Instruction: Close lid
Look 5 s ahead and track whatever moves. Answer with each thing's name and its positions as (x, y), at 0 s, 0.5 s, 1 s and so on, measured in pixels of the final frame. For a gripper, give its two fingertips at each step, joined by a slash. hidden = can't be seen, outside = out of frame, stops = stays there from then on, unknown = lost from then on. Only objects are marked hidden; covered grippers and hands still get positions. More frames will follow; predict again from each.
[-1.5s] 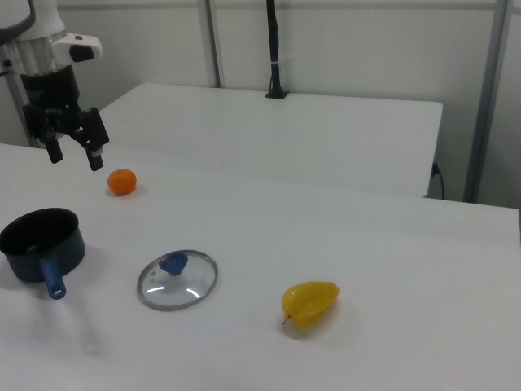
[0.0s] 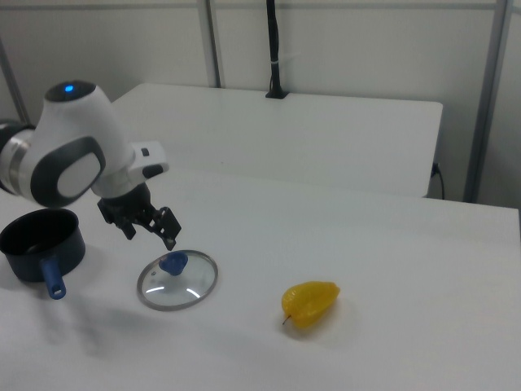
glass lid with blue knob: (177, 279) (178, 279) (179, 279) (180, 279) (173, 268) (155, 241) (138, 215) (92, 215) (43, 219) (38, 225) (39, 229)
black robot gripper: (131, 238)/(171, 248) (145, 249)/(179, 257) (159, 259)/(186, 266) (166, 264)/(189, 270) (158, 252)/(181, 258) (141, 226)/(164, 231) (124, 199)/(147, 204) (77, 199)/(99, 204) (26, 202)/(47, 208) (22, 209)/(42, 215) (20, 213)/(43, 218)

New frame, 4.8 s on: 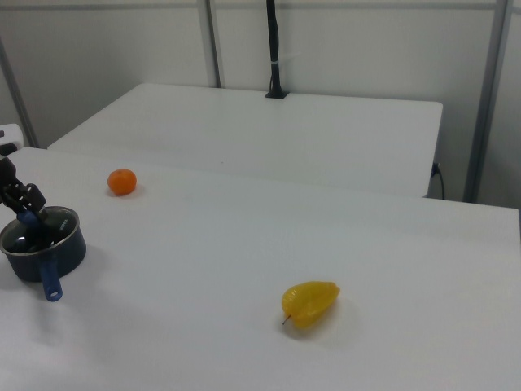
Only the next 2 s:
black robot gripper: (22, 214)/(43, 219) (17, 209)/(44, 216) (18, 202)/(50, 210) (50, 180)/(88, 186) (82, 159)/(125, 163)

